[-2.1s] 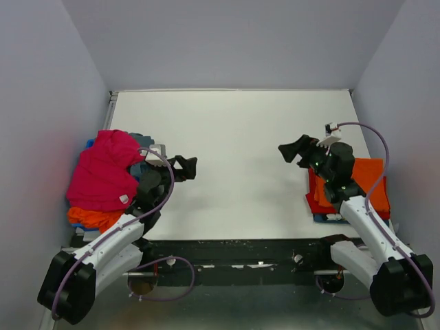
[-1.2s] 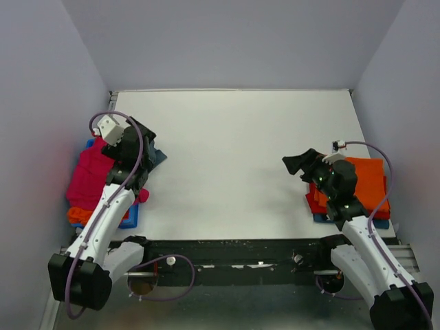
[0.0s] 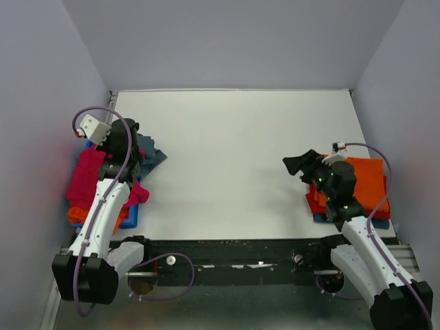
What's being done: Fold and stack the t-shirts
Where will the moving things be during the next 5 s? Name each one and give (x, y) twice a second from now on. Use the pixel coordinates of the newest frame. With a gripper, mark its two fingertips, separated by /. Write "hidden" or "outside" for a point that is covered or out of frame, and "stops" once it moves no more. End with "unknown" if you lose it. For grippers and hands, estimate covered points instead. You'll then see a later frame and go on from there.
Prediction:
magenta t-shirt: (104, 175) (104, 174) (104, 173) (104, 173) (106, 173) (114, 157) (155, 121) (253, 99) (250, 146) (242, 151) (242, 151)
grey-blue t-shirt: (133, 156) (133, 156) (133, 156) (134, 156) (135, 156) (136, 155) (134, 155) (130, 155) (129, 154) (124, 154) (117, 153)
robot's left gripper: (116, 136)/(116, 136) (121, 141)/(134, 126) (124, 153)/(134, 140) (129, 158)/(129, 158) (125, 142)/(125, 142) (87, 86)/(87, 86) (185, 11)/(185, 11) (220, 30)/(220, 30) (184, 156)/(198, 151) (157, 153)/(175, 143) (142, 168)/(158, 156)
robot's right gripper: (285, 158)/(299, 164) (285, 159)/(299, 165) (285, 159)/(299, 165) (286, 158)/(300, 165) (286, 159)/(300, 165) (285, 159)/(299, 165) (285, 160)/(299, 166) (285, 160)/(299, 166) (282, 163)/(296, 170) (272, 155)/(286, 163) (278, 141)/(289, 151)

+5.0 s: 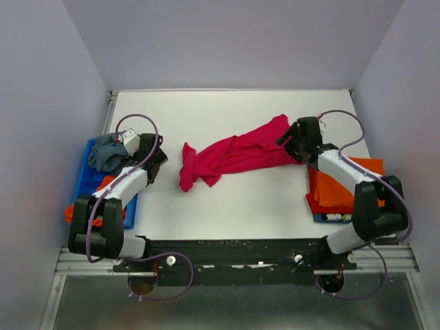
robot's left gripper: (141, 168)/(156, 156) (142, 162)/(157, 149) (168, 153)/(185, 145) (179, 151)/(197, 147) (185, 157)/(185, 157) (177, 118)/(182, 116) (162, 130)/(180, 121) (173, 165)/(189, 156) (180, 168)/(197, 161) (185, 163)/(202, 158) (194, 159)/(194, 159)
robot's right gripper: (278, 141)/(289, 151) (287, 142)/(291, 147) (282, 147)/(282, 147) (280, 158)/(280, 158) (270, 180)/(270, 180) (258, 192)/(261, 194) (272, 180)/(283, 186) (280, 193)/(291, 199) (284, 195)/(284, 195) (284, 189)/(284, 189) (283, 193)/(283, 193)

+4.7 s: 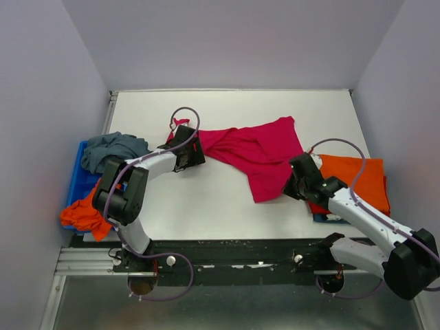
magenta t-shirt: (245, 151) (245, 151) (245, 151) (245, 151) (247, 150) (247, 147) (243, 141) stops
robot's left gripper: (187, 164)/(202, 160) (192, 155)/(192, 155) (185, 124)/(201, 121) (187, 156)/(203, 158) (193, 153)/(193, 153) (196, 106)/(196, 106) (201, 88)/(201, 88) (208, 87)/(225, 83) (180, 97)/(188, 93) (177, 109)/(184, 104) (179, 115)/(179, 115)

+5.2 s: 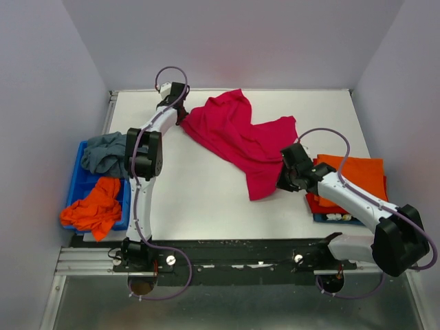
magenta t-shirt: (243, 139) (240, 138) (236, 140) (234, 142) (234, 143) (234, 144) (234, 144) (234, 144) (234, 144) (235, 140) (239, 123)
robot's left gripper: (176, 118)/(176, 118) (161, 126)/(161, 126) (152, 139)/(152, 139) (147, 134)/(147, 134) (148, 133)/(148, 133) (148, 139)/(148, 139) stops
robot's right gripper: (277, 185)/(277, 185) (277, 185)/(277, 185) (255, 193)/(255, 193) (264, 192)/(278, 195) (264, 192)/(276, 195) (245, 179)/(256, 182) (241, 179)/(251, 182) (240, 179)/(250, 182) (243, 181)/(245, 181) (251, 178)/(251, 178) (265, 167)/(265, 167)

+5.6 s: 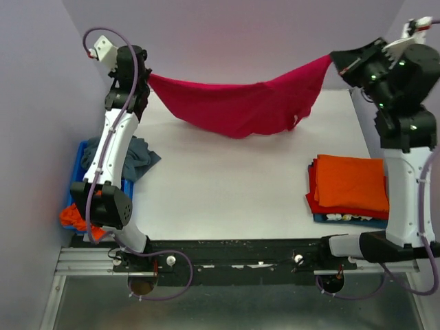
magenta t-shirt: (245, 103) (257, 130) (230, 152) (247, 89) (240, 117) (238, 136) (237, 137) (237, 135) stops
robot's left gripper: (135, 69)/(135, 69) (89, 44)/(89, 44) (152, 51)/(152, 51) (119, 31)/(119, 31) (150, 128)/(150, 128) (145, 155)/(145, 155) (147, 156)/(147, 156) (151, 145)/(151, 145) (150, 142)/(150, 142) (151, 137)/(151, 137) (144, 140)/(158, 126)
robot's right gripper: (334, 53)/(334, 53) (439, 83)/(439, 83) (320, 49)/(320, 49) (347, 23)/(347, 23) (314, 126)/(314, 126) (317, 163)/(317, 163) (311, 141)/(311, 141) (310, 120)/(310, 120) (305, 119)/(305, 119) (302, 112)/(302, 112) (300, 119)/(308, 127)

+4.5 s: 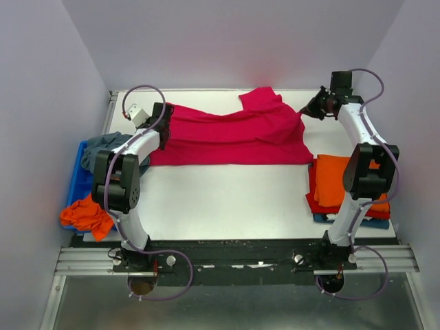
robot's left gripper: (152, 137)/(152, 137) (143, 141)/(157, 126) (149, 166)/(159, 154) (153, 167)/(160, 157) (151, 169)/(157, 161) (154, 164)/(154, 164) (151, 158)/(151, 158) (145, 155)/(145, 155) (145, 156)/(145, 156) (144, 157)/(144, 157) (141, 130)/(141, 130)
robot's right gripper: (302, 112)/(302, 112) (301, 123)/(308, 131) (303, 152)/(305, 155) (300, 157)/(302, 159) (299, 155)/(300, 157) (299, 154)/(300, 156) (299, 153)/(303, 160) (298, 157)/(302, 163) (298, 165)/(301, 168) (299, 162)/(299, 162) (307, 118)/(307, 118)

